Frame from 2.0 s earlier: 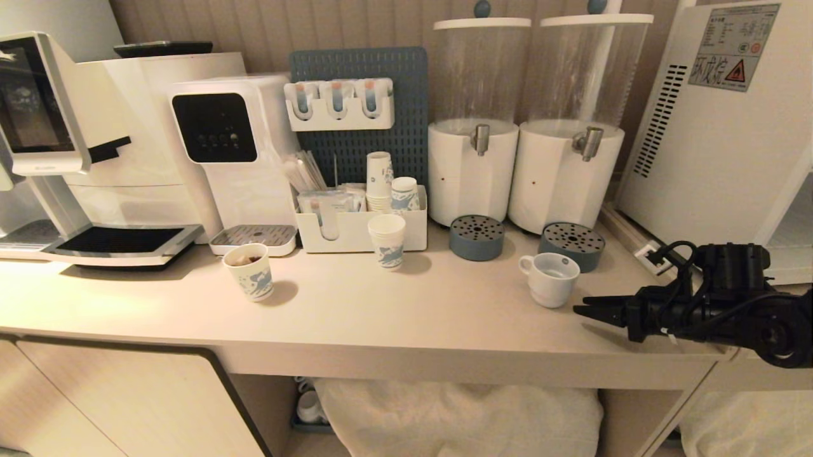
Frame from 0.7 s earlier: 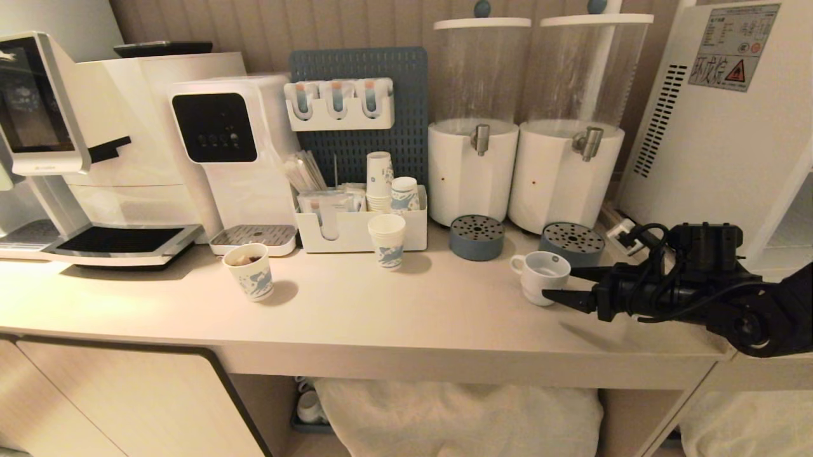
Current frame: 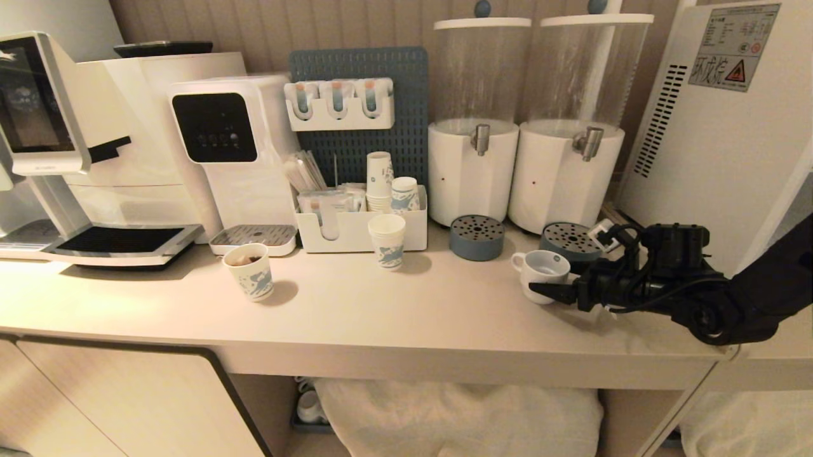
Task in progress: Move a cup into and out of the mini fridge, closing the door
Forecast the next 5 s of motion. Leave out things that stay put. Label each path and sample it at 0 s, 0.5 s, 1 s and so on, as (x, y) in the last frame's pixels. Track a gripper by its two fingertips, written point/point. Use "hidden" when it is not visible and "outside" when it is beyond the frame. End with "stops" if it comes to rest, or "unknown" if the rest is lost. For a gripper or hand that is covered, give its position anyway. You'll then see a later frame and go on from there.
white ceramic mug: (542, 275) (543, 273) (544, 272) (544, 272) (544, 270) (546, 267) (548, 266) (557, 262) (613, 249) (744, 247) hidden
robot's right gripper: (531, 292)/(557, 272) (526, 288)/(552, 269) (525, 286)/(551, 268) (525, 287)/(551, 269) (524, 285)/(551, 268) (523, 285)/(550, 269) (526, 282)/(547, 271) (533, 283)/(553, 272) (569, 264)/(592, 253) (674, 263)/(701, 247) outside

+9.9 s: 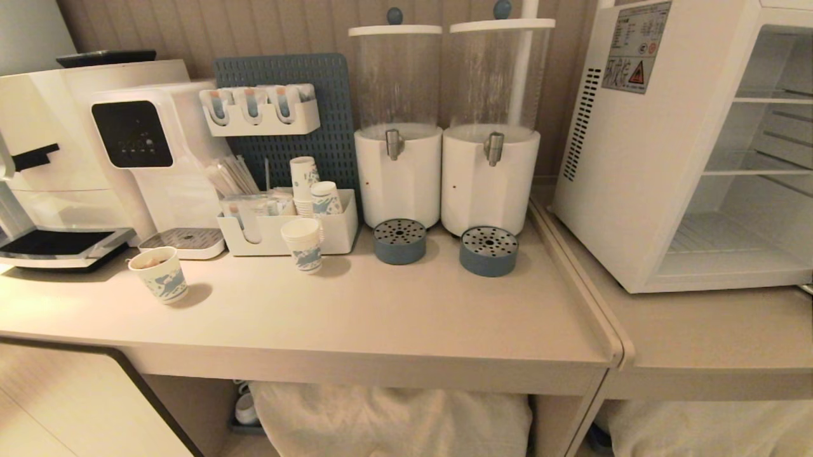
white ceramic mug: hidden hidden (807, 198) (773, 179) (787, 200) (780, 209) (760, 213) (741, 218) (730, 220) stops
robot's right gripper: outside outside (777, 209)/outside (717, 187)/(772, 201) (749, 207)/(801, 224) (736, 219)/(785, 233) (721, 219)/(767, 231) (707, 223)/(750, 234) (699, 229)/(740, 239) (693, 239)/(733, 249) (693, 248)/(728, 257)

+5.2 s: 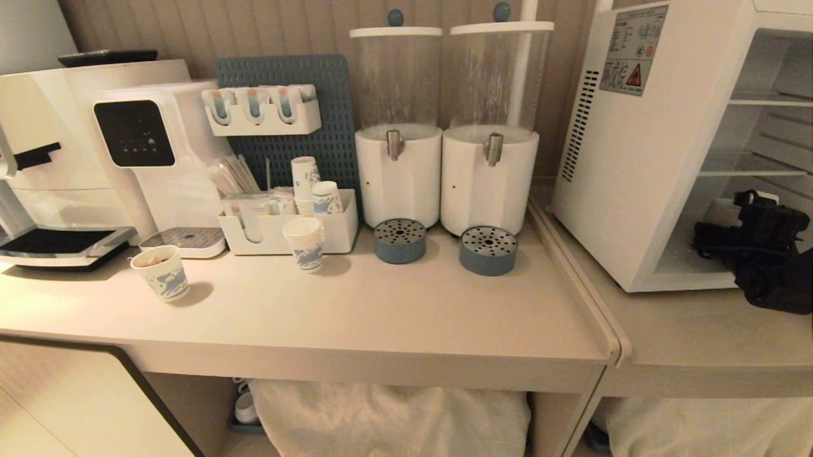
robot's right gripper: (691, 248)/(728, 258) (683, 254)/(733, 266) (686, 259)/(739, 272) (738, 259)/(742, 260) (782, 249)/(784, 250) outside outside outside outside outside outside

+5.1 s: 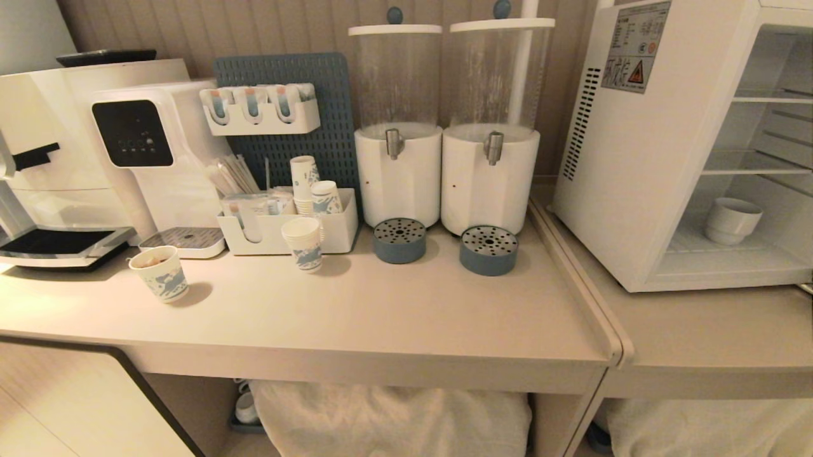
white ceramic mug: (733, 221) (733, 221) (733, 221) (719, 214) (703, 205) (679, 192) (667, 185) (655, 187) (617, 187) (577, 188) (537, 189)
white-framed glass mini fridge door: hidden hidden hidden hidden (799, 246) (788, 220) (784, 209) (778, 205) (757, 202) (734, 199) (708, 196)

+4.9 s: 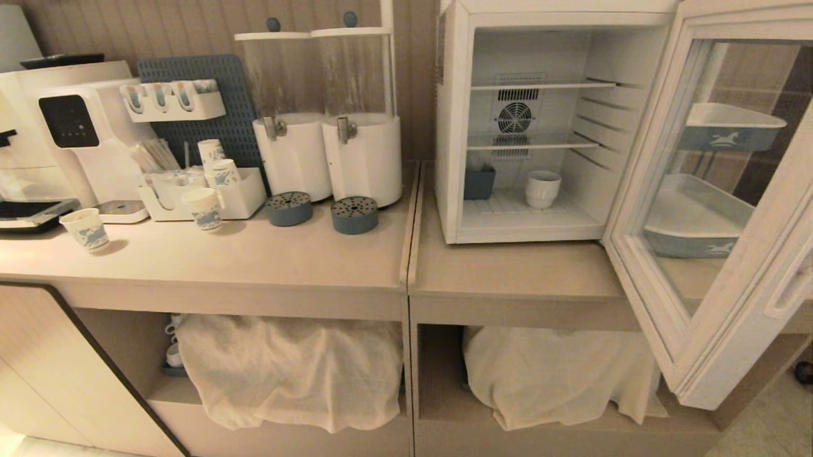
white ceramic mug: (542, 189) (506, 190) (469, 192) stops
white-framed glass mini fridge door: (715, 197) (663, 191) (611, 185) (619, 185) (619, 185) (619, 185) (619, 185) (615, 185) (589, 184) (520, 172) (477, 147)
robot's right gripper: outside outside outside outside outside outside (799, 177)/(800, 177) (683, 204)/(683, 203) (611, 214)/(611, 214) (537, 174)/(538, 174) (472, 155)/(474, 155)

